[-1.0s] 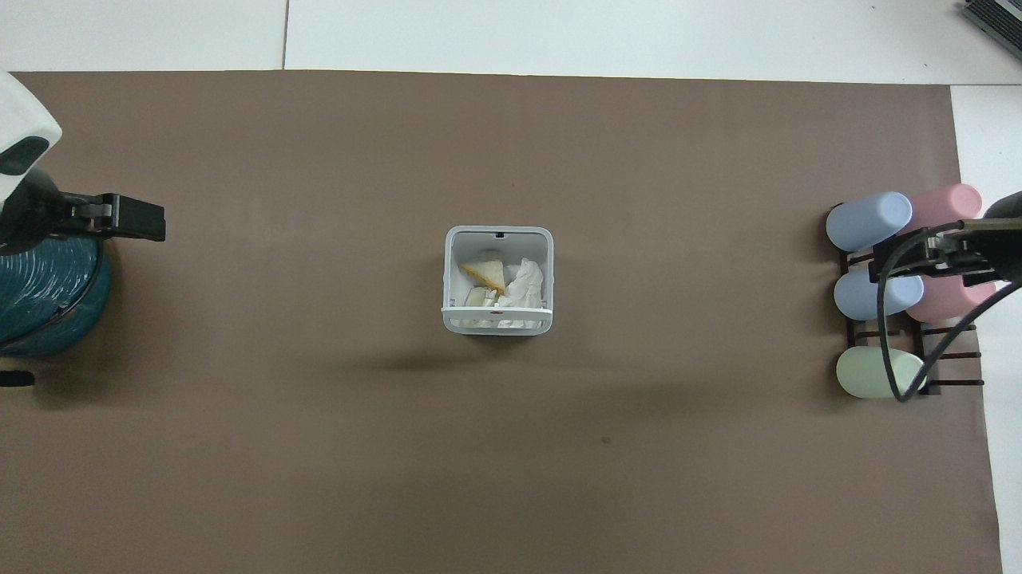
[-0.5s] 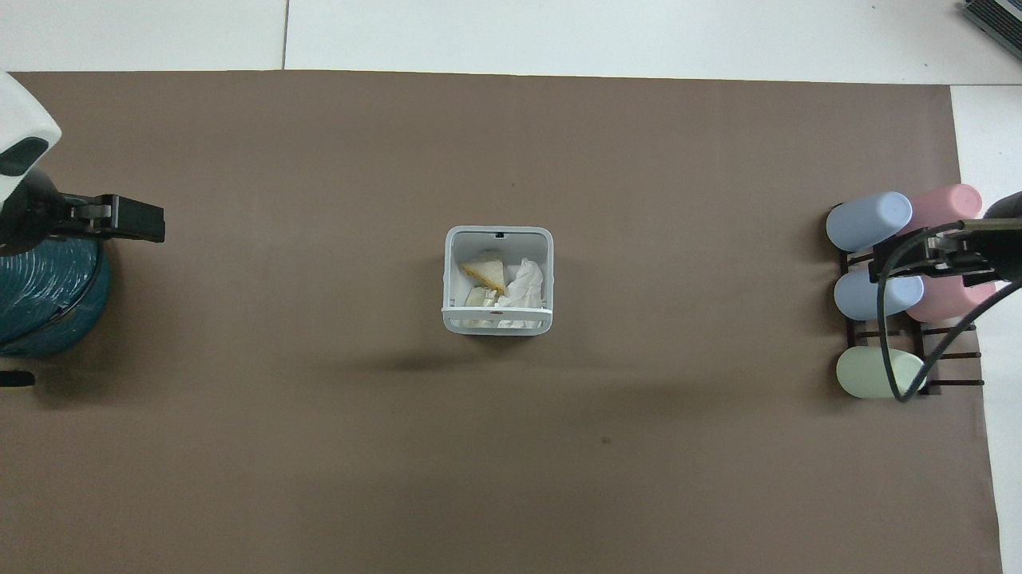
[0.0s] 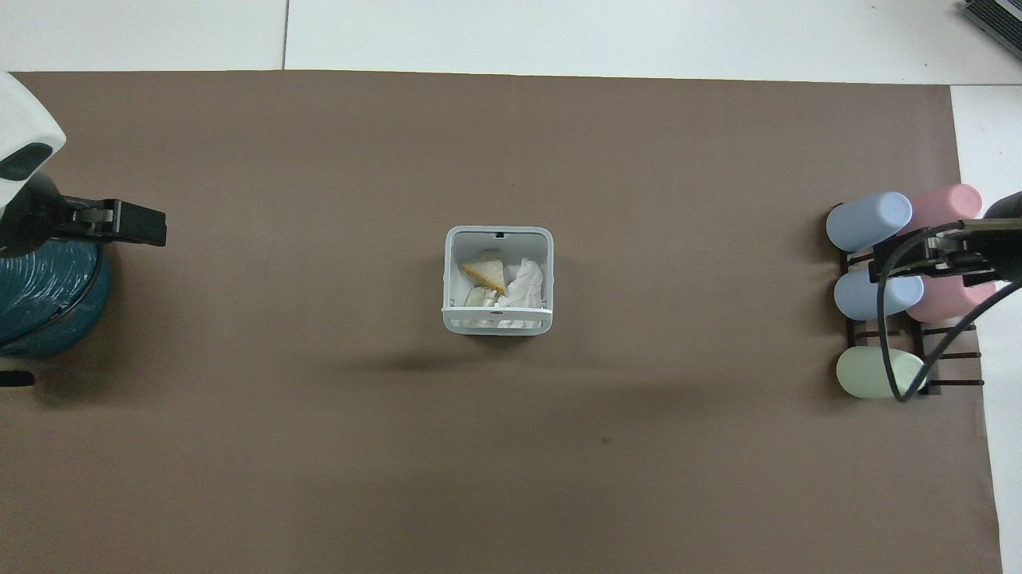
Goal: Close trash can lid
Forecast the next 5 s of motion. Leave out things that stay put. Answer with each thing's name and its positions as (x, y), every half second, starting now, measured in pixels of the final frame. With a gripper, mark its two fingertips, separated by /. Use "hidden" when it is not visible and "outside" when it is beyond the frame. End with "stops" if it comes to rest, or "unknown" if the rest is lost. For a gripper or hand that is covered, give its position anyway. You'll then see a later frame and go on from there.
white trash can lid: (498, 319) (498, 319) (498, 319) (498, 319) (498, 316) (498, 293) (498, 282) stops
robot's left gripper: (149, 229)/(55, 226) (239, 243)/(168, 249) (306, 275)/(305, 276) (407, 316)/(406, 316) (471, 324)/(471, 325) (478, 274)/(478, 274) (472, 237)/(472, 237) (481, 236)/(481, 236) (483, 236)/(482, 236) (491, 228)/(479, 238) (403, 165)/(345, 208)

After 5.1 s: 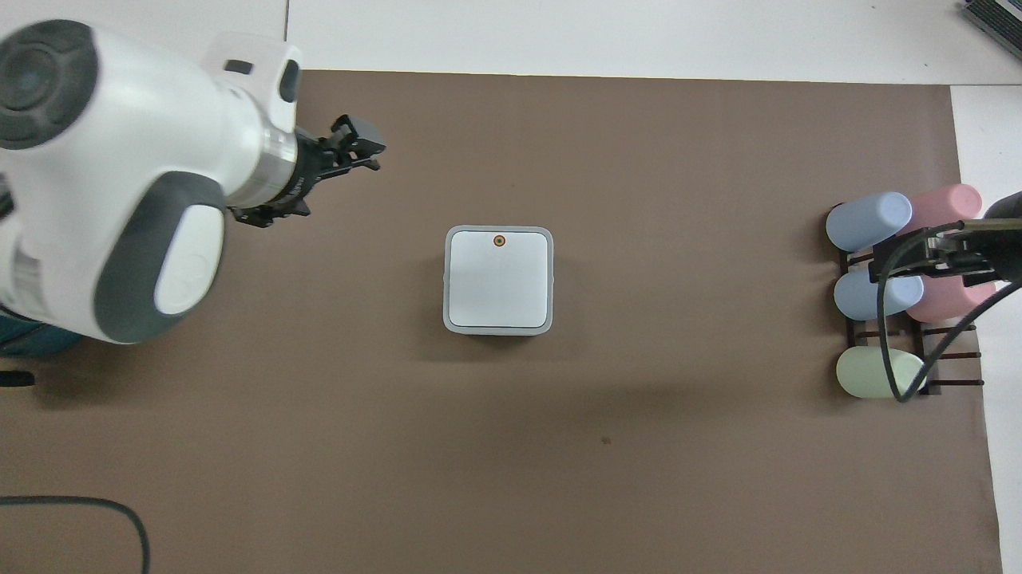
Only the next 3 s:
robot's left gripper: (370, 156)/(309, 200) (100, 203)/(11, 223) (92, 224)/outside (124, 226)/(31, 222) (132, 232)/(40, 227) stops

